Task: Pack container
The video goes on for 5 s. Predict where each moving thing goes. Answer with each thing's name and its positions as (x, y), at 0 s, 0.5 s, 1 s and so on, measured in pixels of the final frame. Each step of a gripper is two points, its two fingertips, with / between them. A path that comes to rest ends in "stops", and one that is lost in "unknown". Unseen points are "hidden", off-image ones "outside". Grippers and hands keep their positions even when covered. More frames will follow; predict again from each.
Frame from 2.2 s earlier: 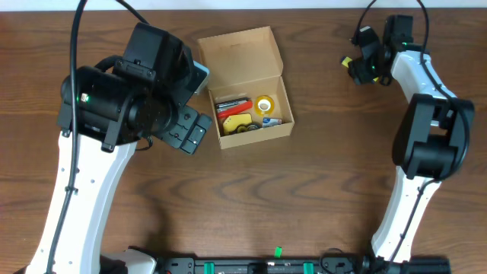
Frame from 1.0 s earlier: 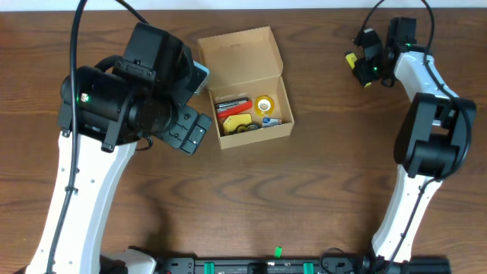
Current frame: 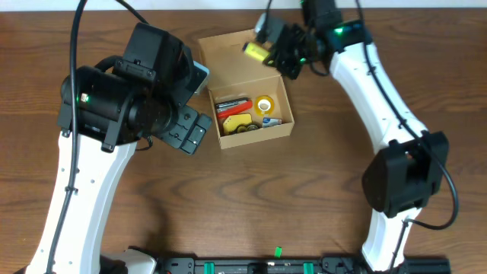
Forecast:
yellow highlighter: (267, 58) (247, 81) (243, 94) (240, 98) (238, 101) (237, 102) (237, 102) (237, 102) (237, 102) (235, 103) (233, 103)
robot's right gripper: (265, 62)/(268, 56) (244, 86)/(245, 79) (245, 98)/(245, 91) (244, 101)/(244, 95) (243, 103)/(243, 93) (243, 98)/(243, 97) (256, 53)/(256, 53) (304, 78)/(304, 78) (289, 102)/(289, 102) (285, 104)/(285, 104) (282, 107)/(282, 107)

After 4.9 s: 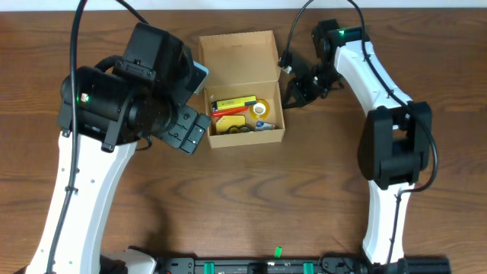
cardboard box with hinged lid: (242, 89) (238, 90) (238, 90) (238, 90) (238, 90) (238, 88) (238, 87) (238, 89) (238, 95) (238, 102) (238, 106)
robot's left gripper: (157, 106)/(197, 131) (160, 97)/(201, 121) (106, 55)/(155, 54) (155, 40)/(161, 38) (173, 50)/(173, 49) (194, 64)/(194, 63) (210, 61)/(210, 61) (212, 59)/(212, 59) (208, 34)/(208, 34) (209, 41)/(209, 41) (202, 60)/(202, 60)
robot's right gripper: (284, 106)/(284, 106) (280, 106)/(280, 106) (297, 70)/(297, 70) (311, 35)/(311, 35) (306, 44)/(306, 44) (286, 59)/(286, 59) (266, 60)/(266, 60) (265, 45)/(265, 45) (264, 43)/(264, 43) (262, 46)/(262, 46) (262, 64)/(262, 64)

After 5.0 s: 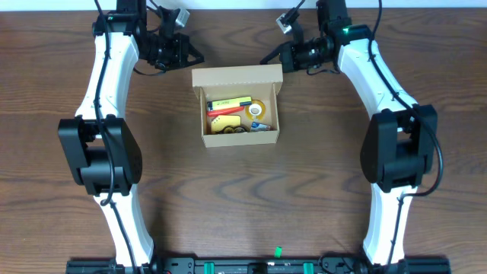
robot's left gripper: (202, 60)/(202, 60) (194, 54)/(194, 54) (201, 65)/(202, 65) (208, 107)/(209, 107) (202, 115)/(203, 115) (203, 126)/(204, 126) (196, 109)/(197, 109) (189, 107)/(190, 107) (198, 112)/(199, 113) (205, 127)/(206, 127) (206, 132)/(206, 132)
robot's right gripper: (262, 64)/(262, 64) (276, 63)/(276, 63) (280, 75)/(280, 75) (292, 33)/(292, 33) (294, 40)/(294, 40) (295, 38)/(295, 38) (277, 91)/(277, 91) (270, 137)/(270, 137) (267, 125)/(267, 125) stops

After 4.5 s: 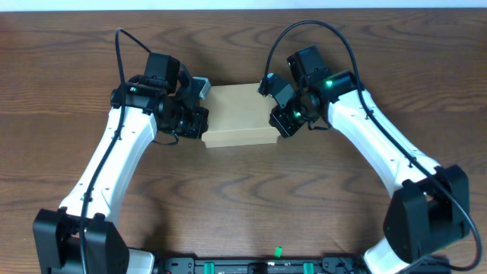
robot's left gripper: (205, 127)/(206, 127) (206, 132)/(206, 132) (206, 136)/(207, 136) (206, 142)/(206, 143) (199, 123)/(199, 124) (170, 149)/(201, 161) (167, 149)/(205, 164) (147, 152)/(188, 164) (104, 173)/(150, 172) (124, 170)/(163, 168) (138, 165)/(174, 166)
robot's right gripper: (272, 123)/(272, 123) (271, 125)/(271, 125) (271, 125)/(271, 125) (270, 125)/(270, 125) (272, 100)/(272, 100) (291, 146)/(302, 134) (283, 157)/(311, 126) stops

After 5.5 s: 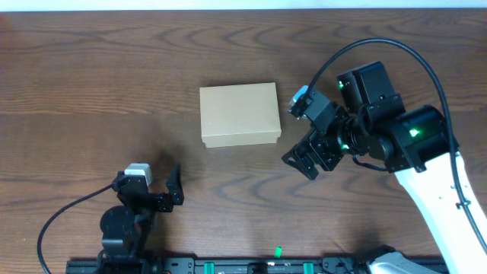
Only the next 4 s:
robot's right gripper: (284, 158)/(311, 127) (284, 158)/(311, 127) (290, 157)/(318, 125) (297, 204)/(319, 161) (296, 228)/(315, 190) (292, 225)/(313, 190) stops

